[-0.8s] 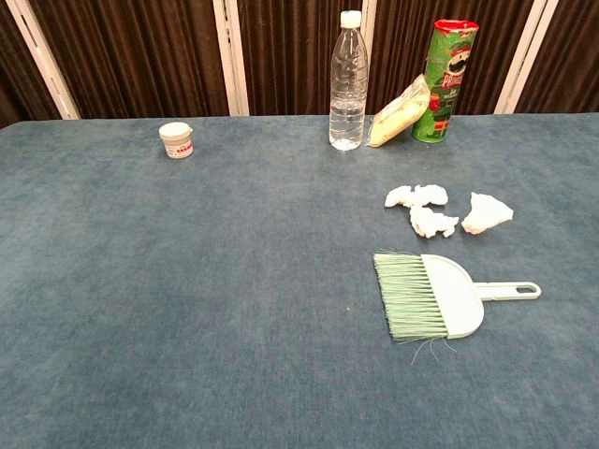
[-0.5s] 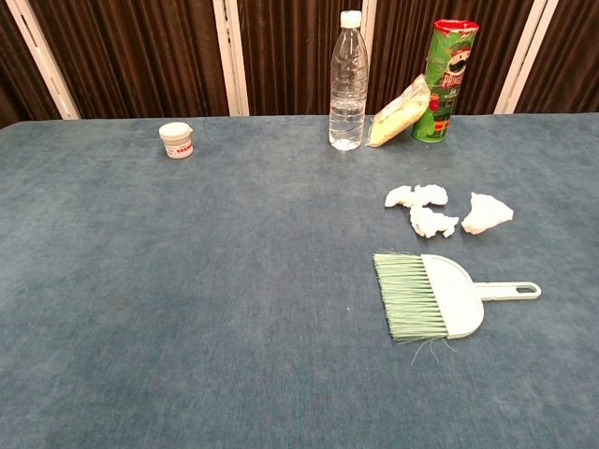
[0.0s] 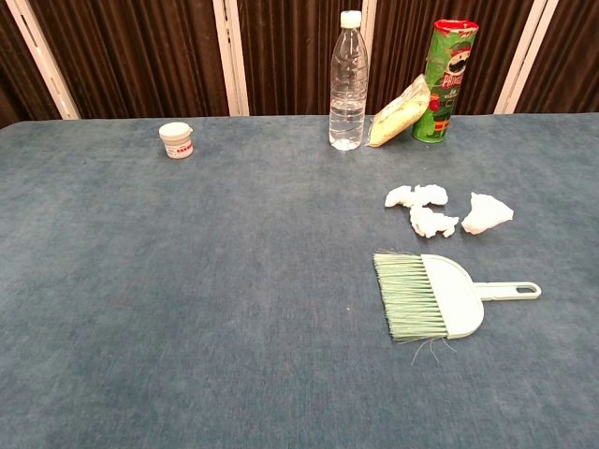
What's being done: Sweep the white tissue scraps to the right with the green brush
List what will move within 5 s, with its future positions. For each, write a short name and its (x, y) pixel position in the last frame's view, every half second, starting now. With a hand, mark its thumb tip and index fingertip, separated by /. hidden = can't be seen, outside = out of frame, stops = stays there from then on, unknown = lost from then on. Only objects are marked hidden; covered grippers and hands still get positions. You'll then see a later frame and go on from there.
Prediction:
green hand brush: (442, 296) (442, 296) (442, 296) (442, 296) (443, 296) (443, 294) (436, 277) (423, 235) (419, 216) (475, 192) (521, 149)
small white tissue wad: (400, 196) (400, 196) (400, 196) (400, 196) (400, 196) (400, 196) (400, 196) (400, 196) hidden hidden (461, 184)
small white tissue wad: (431, 195) (431, 195) (431, 195) (431, 195) (431, 195) (431, 195) (431, 195) (431, 195) hidden hidden (472, 174)
crumpled white tissue: (432, 223) (432, 223) (432, 223) (432, 223) (432, 223) (432, 223) (432, 223) hidden (432, 223) hidden (513, 210)
triangular white tissue: (487, 214) (487, 214) (487, 214) (487, 214) (487, 214) (487, 214) (487, 214) (487, 214) (487, 214) (494, 222) (502, 232)
robot hand with orange thumb tip: outside (597, 234)/(589, 198) (548, 276)/(533, 240) (517, 303)/(502, 269) (515, 308)/(507, 280) (512, 306)/(510, 283) (508, 281)/(508, 260) (494, 228)/(493, 208) (483, 202)/(481, 183) (537, 174)/(536, 155) (586, 124)/(584, 102)

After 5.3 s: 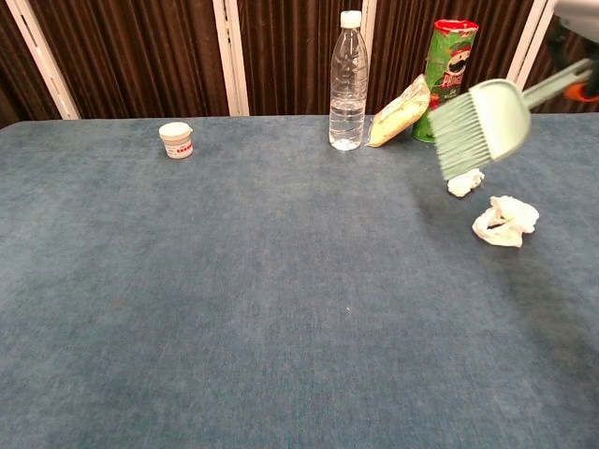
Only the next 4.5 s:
green hand brush: (494, 122) (436, 180) (524, 196) (588, 159) (518, 135) (473, 152) (503, 160) (578, 142) (565, 118) (473, 222)
small white tissue wad: (461, 185) (461, 185) (460, 185) (461, 185) (461, 185) (461, 185) (478, 186) (520, 187) stops
small white tissue wad: (469, 175) (469, 175) (466, 174) (467, 174) (467, 174) (467, 174) hidden (509, 166) (518, 158) (518, 158)
crumpled white tissue: (516, 212) (516, 212) hidden (563, 203) (572, 206) stops
triangular white tissue: (497, 230) (497, 230) (515, 236) (567, 218) (545, 215) stops
robot hand with orange thumb tip: (566, 92)/(562, 69) (499, 151)/(493, 132) (594, 164)/(590, 145) outside outside (533, 129)/(531, 112) (528, 150)/(527, 134) outside outside (557, 203)/(550, 182)

